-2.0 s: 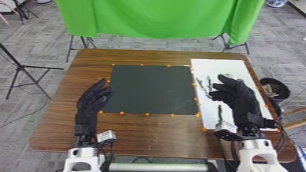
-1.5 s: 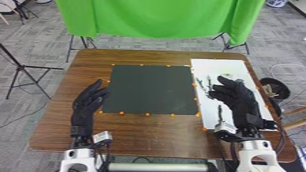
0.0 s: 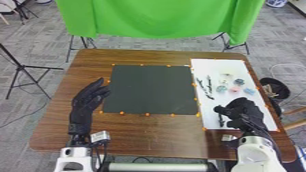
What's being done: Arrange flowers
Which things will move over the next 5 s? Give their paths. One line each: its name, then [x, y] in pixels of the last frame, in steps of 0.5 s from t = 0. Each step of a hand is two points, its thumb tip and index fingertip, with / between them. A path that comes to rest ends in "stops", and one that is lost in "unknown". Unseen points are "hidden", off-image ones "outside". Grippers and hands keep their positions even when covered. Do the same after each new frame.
short dark green leafy sprig: [220, 116] [220, 116] [221, 116] [220, 116] [219, 115] [221, 113] [220, 100] [190, 88] [160, 75] [136, 70] [129, 94]
left hand: [101, 98]/[102, 79] [104, 99]/[105, 81] [107, 100]/[108, 82] [107, 101]/[108, 83] [108, 101]/[109, 83] [109, 101]/[110, 83] [107, 101]/[107, 82] [94, 97]/[92, 81] [82, 94]/[78, 80] [73, 91]/[67, 79] [80, 89]/[74, 77]
right hand: [216, 109]/[227, 107] [216, 119]/[225, 116] [220, 122]/[225, 118] [220, 122]/[224, 118] [217, 121]/[221, 116] [220, 118]/[224, 114] [218, 105]/[223, 102] [190, 93]/[194, 88] [161, 80]/[164, 75] [136, 74]/[140, 68] [128, 91]/[132, 87]

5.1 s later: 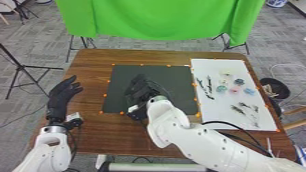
short dark green leafy sprig: [128, 99] [130, 102] [132, 105] [132, 106] [130, 106] [128, 107] stops
left hand: [81, 89]/[75, 77] [83, 90]/[77, 78] [85, 91]/[78, 79] [85, 92]/[78, 80] [85, 92]/[78, 80] [85, 92]/[78, 80] [85, 92]/[78, 80] [83, 94]/[76, 81] [81, 96]/[74, 84] stops
right hand: [126, 95]/[131, 91] [129, 98]/[132, 94] [130, 101]/[134, 97] [128, 101]/[136, 99] [126, 101]/[135, 99] [120, 106]/[131, 99] [126, 93]/[139, 84] [160, 70]/[174, 59] [231, 84]/[244, 78] [243, 106]/[257, 100] [244, 113]/[256, 108]

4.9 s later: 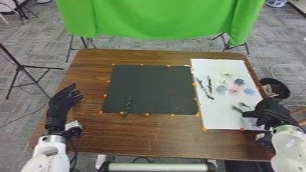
branching light green sprig: [247, 113] [246, 103] [220, 89] [171, 87] [148, 89] [141, 97] [140, 101] [140, 103] stops
right hand: [243, 115]/[256, 108] [248, 108]/[255, 104] [224, 95]/[229, 91] [176, 90]/[181, 87] [152, 92]/[156, 88] [145, 98]/[149, 94] [143, 103]/[148, 97] [142, 101]/[147, 97] [138, 100]/[145, 96] [134, 100]/[142, 95] [131, 99]/[140, 94]

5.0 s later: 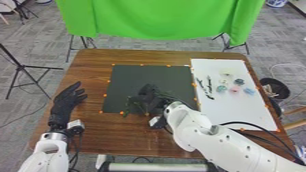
forked dark green sprig: [206, 87] [206, 87] [206, 87] [206, 87] [206, 87] [206, 87] [206, 87] [206, 88] [204, 91] [200, 94] [200, 96]
right hand: [131, 99]/[140, 94] [132, 96]/[141, 91] [133, 94]/[143, 88] [149, 90]/[159, 82] [175, 86]/[185, 74] [193, 86]/[202, 73] [197, 91]/[206, 80] [200, 93]/[206, 85] [203, 95]/[205, 89] [192, 86]/[196, 83] [184, 87]/[196, 77]

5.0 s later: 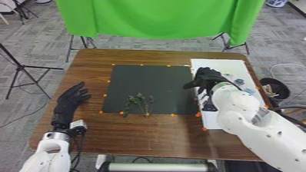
forked dark green sprig: [200, 96] [200, 96] [199, 96] [195, 100] [181, 99] [172, 101] [170, 101] [172, 102] stops
right hand: [184, 87]/[196, 77] [188, 97]/[199, 87] [194, 97]/[199, 90] [192, 106]/[193, 99] [182, 95]/[186, 90] [172, 98]/[175, 93] [170, 102]/[172, 96] [171, 105]/[174, 97] [172, 106]/[175, 98] [175, 99]/[177, 88] [187, 89]/[189, 75]

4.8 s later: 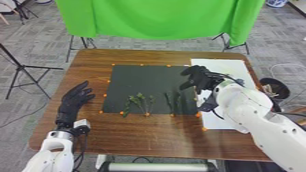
light teal flower head: hidden hidden hidden hidden hidden hidden [122, 97] [117, 100] [114, 102] stops
left hand: [94, 96]/[88, 82] [94, 96]/[88, 82] [95, 96]/[88, 82] [87, 96]/[81, 82] [83, 95]/[75, 82] [85, 94]/[77, 81] [87, 93]/[79, 80] [89, 93]/[81, 81] [90, 93]/[82, 81] [89, 95]/[81, 83] [89, 96]/[81, 84]
right hand: [180, 88]/[182, 74] [196, 90]/[200, 78] [212, 92]/[218, 83] [214, 92]/[220, 87] [197, 93]/[202, 89] [158, 96]/[160, 91] [118, 99]/[118, 92] [113, 101]/[115, 94] [109, 99]/[109, 89] [153, 61]/[156, 39] [212, 74]/[220, 57]

